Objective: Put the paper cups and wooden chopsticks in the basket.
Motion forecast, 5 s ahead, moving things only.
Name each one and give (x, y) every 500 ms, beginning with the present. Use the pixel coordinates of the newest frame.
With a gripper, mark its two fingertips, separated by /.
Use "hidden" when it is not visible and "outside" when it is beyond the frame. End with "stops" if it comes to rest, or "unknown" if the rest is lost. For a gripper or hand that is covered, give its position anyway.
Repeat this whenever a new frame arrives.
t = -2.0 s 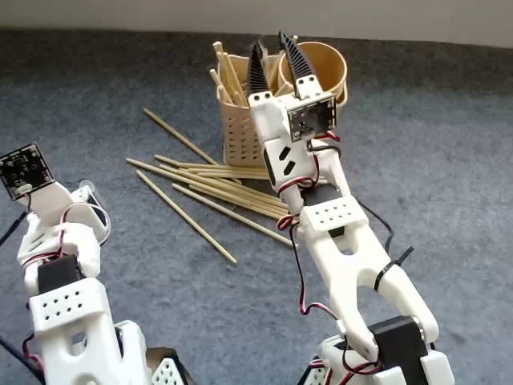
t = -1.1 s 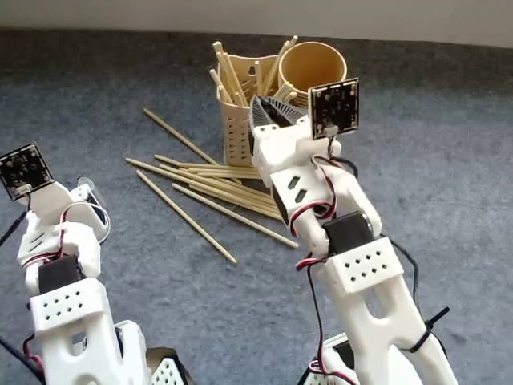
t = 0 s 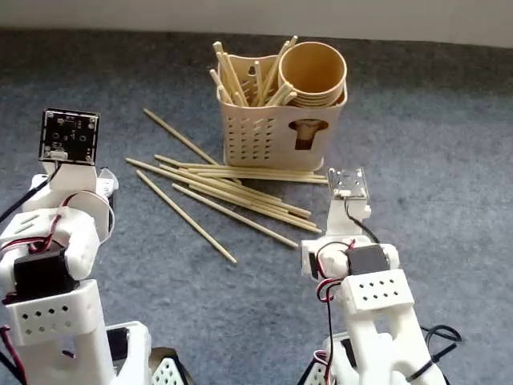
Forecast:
wooden chopstick: (187, 217) (187, 217) (187, 217) (187, 217) (181, 220) (167, 227) (152, 235) (138, 209) (154, 146) (198, 60) (219, 32)
left gripper: (98, 173)/(104, 171) (92, 170)/(101, 169) (106, 189)/(127, 187) (123, 198)/(153, 193) (129, 191)/(153, 186) (130, 186)/(146, 184) (131, 182)/(138, 181) (112, 144)/(119, 142) (131, 85)/(138, 83) (173, 6)/(181, 3) (195, 3)/(204, 1)
right gripper: (317, 247)/(322, 245) (317, 269)/(323, 267) (316, 274)/(321, 273) (316, 274)/(321, 272) (315, 270)/(321, 268) (313, 263)/(318, 260) (311, 255)/(316, 251) stops

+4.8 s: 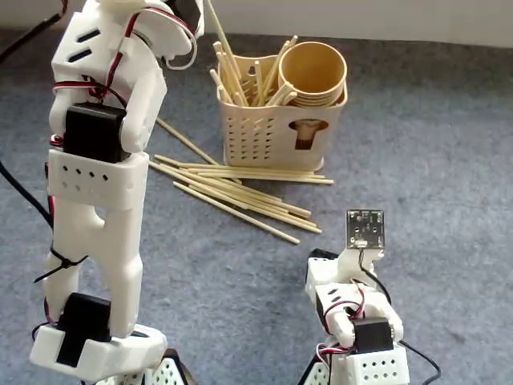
wooden chopstick: (215, 18) (224, 55) (231, 88) stops
wooden chopstick: (236, 213) (236, 213) (236, 213) (236, 213) (236, 213) (236, 213) (236, 213) (236, 213) (235, 220) (233, 227) (232, 228)
wooden chopstick: (256, 209) (256, 209) (256, 209) (256, 209) (256, 209) (256, 209) (256, 209) (255, 210) (252, 214) stops
left gripper: (188, 0)/(197, 0) (204, 6)/(213, 3) (189, 11)/(222, 6) (165, 63)/(195, 58) (141, 114)/(168, 110) (145, 167)/(169, 166) (166, 193)/(191, 191) (181, 194)/(206, 192) (184, 203)/(202, 203) (183, 213)/(195, 214) (171, 217)/(185, 218)

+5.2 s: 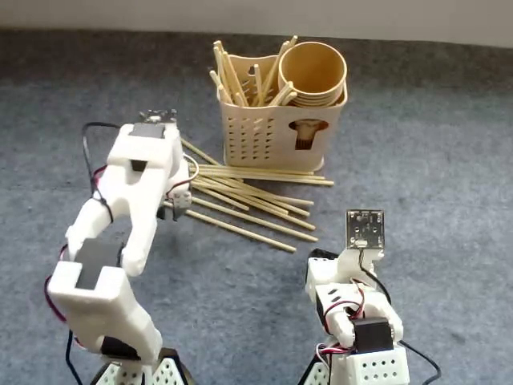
wooden chopstick: (232, 228) (232, 228) (232, 228) (233, 228) (220, 243) (212, 241) (206, 233) (198, 198) (192, 114) (197, 62) (208, 42)
left gripper: (161, 218)/(176, 220) (151, 206)/(167, 205) (159, 221)/(173, 212) (166, 219)/(182, 208) (173, 214)/(182, 209) (172, 203)/(179, 199) (169, 190)/(176, 186) (161, 146)/(167, 142) (138, 51)/(145, 47) (142, 5)/(149, 3) (167, 1)/(174, 0)

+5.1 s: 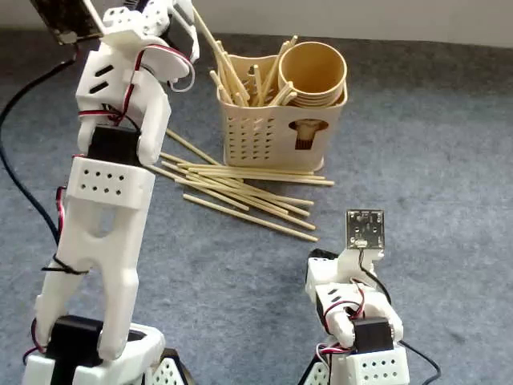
wooden chopstick: (211, 38) (232, 79) (279, 61) stops
wooden chopstick: (250, 217) (250, 217) (250, 217) (250, 217) (250, 217) (250, 217) (250, 217) (251, 216) (249, 219) (236, 235) (223, 252)
left gripper: (172, 0)/(180, 0) (188, 0)/(207, 0) (199, 9)/(234, 5) (170, 18)/(176, 18) (173, 84)/(183, 80) (177, 149)/(190, 143) (180, 203)/(196, 193) (181, 206)/(200, 195) (182, 210)/(202, 198) (181, 215)/(197, 206) (179, 221)/(191, 215)

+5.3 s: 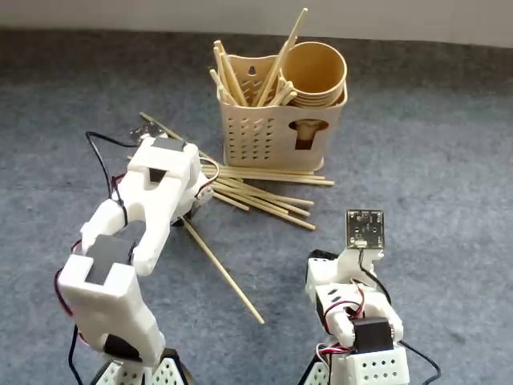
wooden chopstick: (279, 63) (279, 63) (279, 63) (279, 63) (279, 63) (279, 63) (279, 66) (278, 82) stops
wooden chopstick: (216, 261) (208, 230) (201, 199) (188, 141) (178, 41) (189, 18) (210, 60) (232, 97) stops
left gripper: (178, 225)/(188, 220) (175, 194)/(183, 189) (171, 163)/(179, 159) (155, 103)/(163, 99) (115, 0)/(123, 0) (145, 0)/(154, 0) (168, 3)/(181, 1) (191, 18)/(219, 12) (179, 40)/(194, 36) (161, 68)/(169, 65) (130, 120)/(145, 111)

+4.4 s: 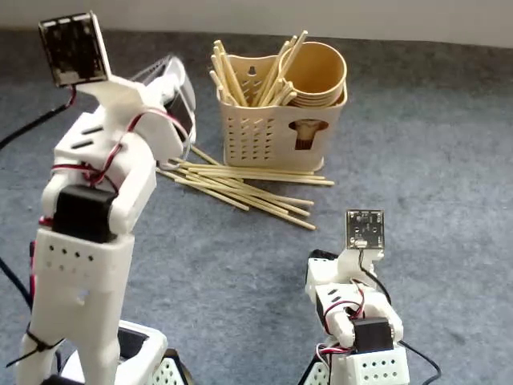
wooden chopstick: (188, 183) (188, 183) (188, 183) (188, 183) (188, 183) (186, 185) (175, 194) (169, 208) (163, 201) (158, 164) (140, 93)
left gripper: (168, 57)/(175, 55) (131, 115)/(145, 106) (128, 142)/(144, 132) (125, 164)/(144, 153) (127, 167)/(147, 154) (130, 169)/(149, 157) (136, 171)/(147, 164) (136, 181)/(144, 176) (126, 169)/(134, 166) (118, 126)/(125, 121) (98, 54)/(104, 49)

